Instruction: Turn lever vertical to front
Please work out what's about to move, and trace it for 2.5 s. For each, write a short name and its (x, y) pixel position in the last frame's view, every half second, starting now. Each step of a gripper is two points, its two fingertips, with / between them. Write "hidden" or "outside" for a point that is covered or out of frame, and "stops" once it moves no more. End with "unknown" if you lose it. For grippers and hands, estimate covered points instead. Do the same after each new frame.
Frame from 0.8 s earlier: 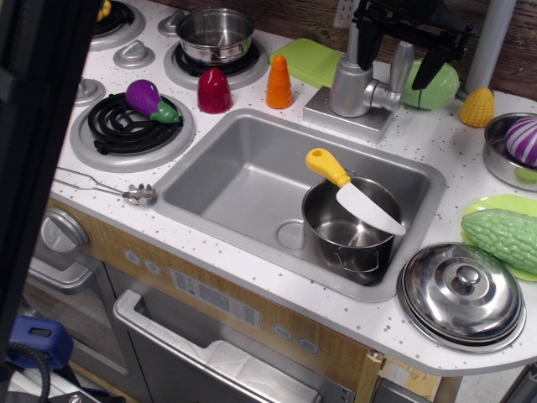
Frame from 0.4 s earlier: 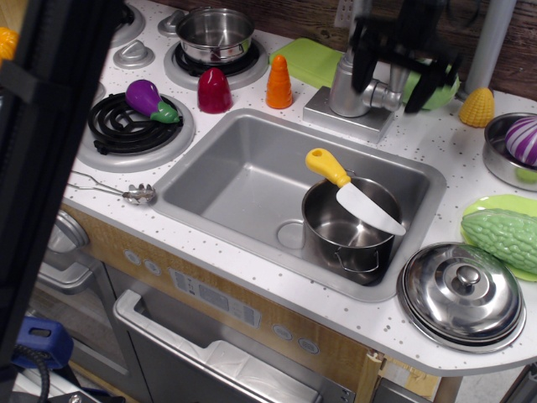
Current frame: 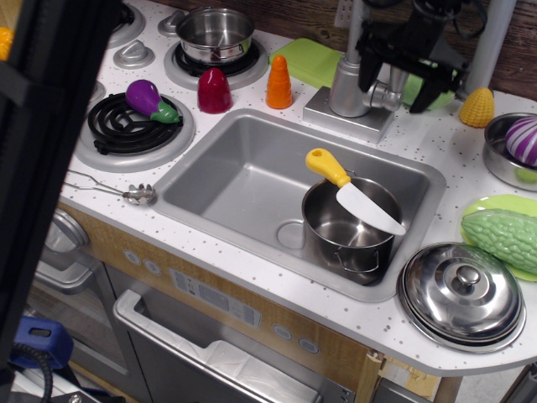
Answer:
silver faucet lever: (398, 77) (398, 77) (398, 77) (393, 84) (388, 92) (386, 94)
black gripper: (363, 92)/(414, 113) (379, 55)/(430, 78) (392, 46)/(424, 60) (401, 67)/(412, 72) (401, 99)/(409, 102) (398, 114)/(407, 117)

